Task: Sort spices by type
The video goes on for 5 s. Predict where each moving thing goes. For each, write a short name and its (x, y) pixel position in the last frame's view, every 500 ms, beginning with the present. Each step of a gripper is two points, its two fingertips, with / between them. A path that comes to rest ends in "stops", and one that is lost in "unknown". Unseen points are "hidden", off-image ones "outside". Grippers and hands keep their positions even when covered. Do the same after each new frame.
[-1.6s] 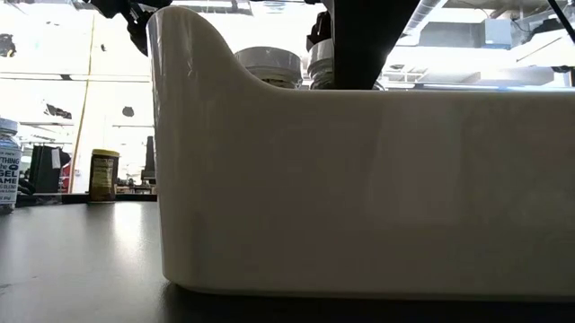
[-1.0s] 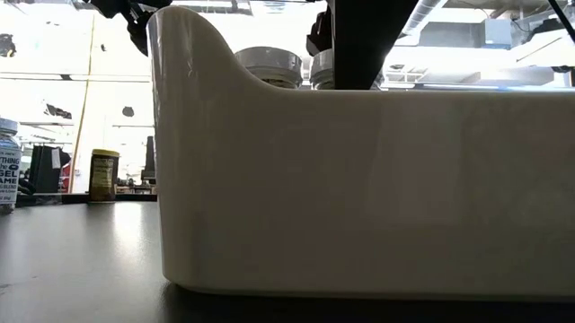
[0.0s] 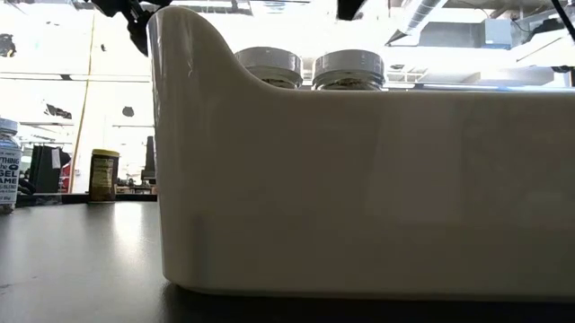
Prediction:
left gripper: (190, 47)/(178, 52) (190, 47)/(177, 52) (189, 47)/(176, 53) (189, 48)/(177, 53) (190, 48)/(178, 53) (193, 46)/(181, 51) (183, 51)/(170, 56) (139, 48)/(131, 52) (126, 55)/(120, 58) stops
right gripper: (345, 20)/(354, 14) outside outside outside (354, 9)/(359, 4) (355, 12)/(360, 6) (353, 15)/(359, 16) (397, 13)/(402, 9) (497, 11)/(503, 5) outside outside

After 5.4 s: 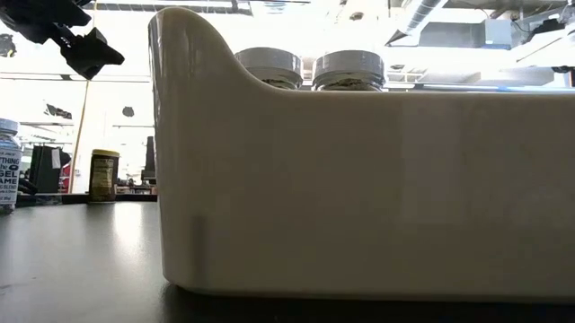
white-lidded glass seasoning jar: (350, 152) (350, 152) (350, 152) (350, 152) (350, 152) (346, 152) (341, 152) (336, 152) (332, 151) (328, 151) (324, 151)
white-lidded glass seasoning jar: (266, 150) (266, 150) (266, 150) (266, 150) (266, 150) (262, 149) (258, 148) (254, 147) (250, 147) (246, 146) (243, 145)
white-lidded glass seasoning jar: hidden hidden hidden hidden hidden hidden hidden (427, 102) (420, 117) (414, 132) (407, 147)
left gripper: (124, 59)/(119, 63) (124, 59)/(119, 63) (124, 59)/(119, 63) (124, 59)/(119, 63) (124, 59)/(119, 63) (120, 68)/(115, 71) (116, 76)/(111, 80) (111, 84)/(106, 89) stops
right gripper: outside outside outside outside outside outside outside (379, 108)/(460, 104) (373, 105)/(453, 103) (367, 103)/(446, 102) (361, 100)/(439, 100)

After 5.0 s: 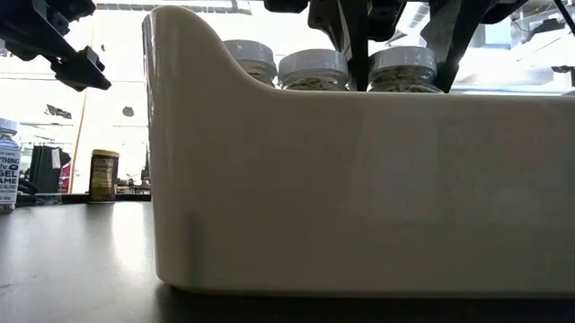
left gripper: (111, 84)/(106, 89) (111, 84)/(106, 89) (111, 84)/(106, 89) (111, 84)/(106, 89) (111, 84)/(106, 89) (111, 84)/(106, 89) (120, 86)/(113, 90) (141, 91)/(132, 95) (161, 95)/(149, 97) (176, 92)/(161, 94) (173, 92)/(176, 91)
right gripper: (361, 100)/(439, 100) (360, 99)/(438, 100) (359, 97)/(437, 99) (352, 72)/(434, 82) (375, 45)/(454, 62) (420, 20)/(489, 42) (447, 5)/(509, 30) outside outside (476, 25)/(477, 57) (477, 44)/(472, 74)

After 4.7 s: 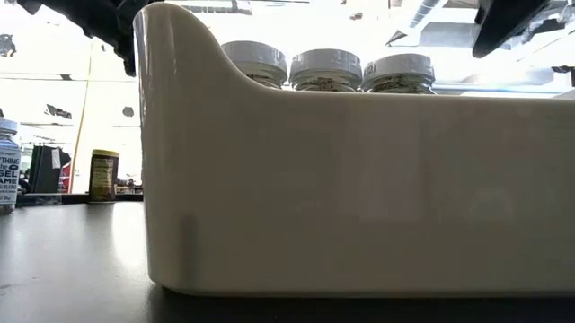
left gripper: (181, 92)/(166, 93) (167, 93)/(182, 89) (153, 83)/(184, 82) (127, 88)/(157, 93) (103, 110)/(132, 118) (100, 120)/(130, 129) (95, 130)/(125, 142) (92, 139)/(118, 150) (88, 147)/(112, 157) stops
right gripper: (476, 25)/(477, 57) (477, 57)/(469, 85) (486, 75)/(469, 101) (487, 83)/(474, 108) (486, 83)/(473, 108) stops

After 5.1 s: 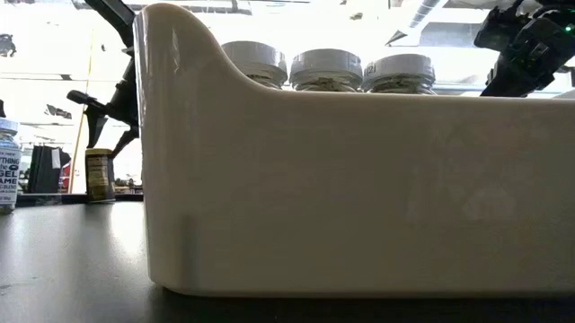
brown spice container with yellow lid: (100, 175) (99, 175) (99, 175) (100, 175) (103, 176) (116, 172) hidden hidden hidden hidden hidden
left gripper: (87, 151)/(110, 160) (85, 151)/(117, 161) (83, 150)/(116, 160) (82, 150)/(116, 160) (87, 154)/(119, 164) (101, 153)/(131, 161) (146, 142)/(175, 149) (200, 132)/(229, 139) (249, 125)/(279, 131) (266, 134)/(299, 139) (271, 144)/(305, 149)

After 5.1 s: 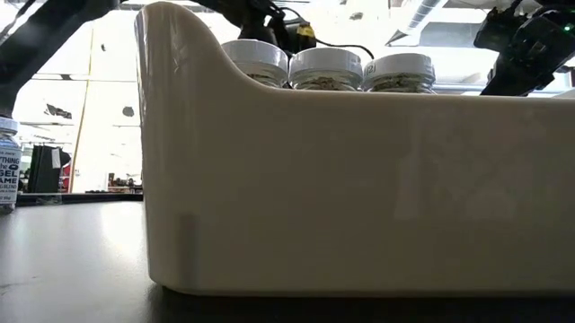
left gripper: (271, 146)/(305, 151) (270, 155)/(304, 160) (262, 161)/(296, 166) (252, 169)/(286, 173) (241, 178)/(275, 182) (235, 182)/(269, 186) (230, 183)/(269, 188) (224, 182)/(273, 187) (222, 176)/(272, 180) (224, 158)/(273, 163) (226, 140)/(275, 145)

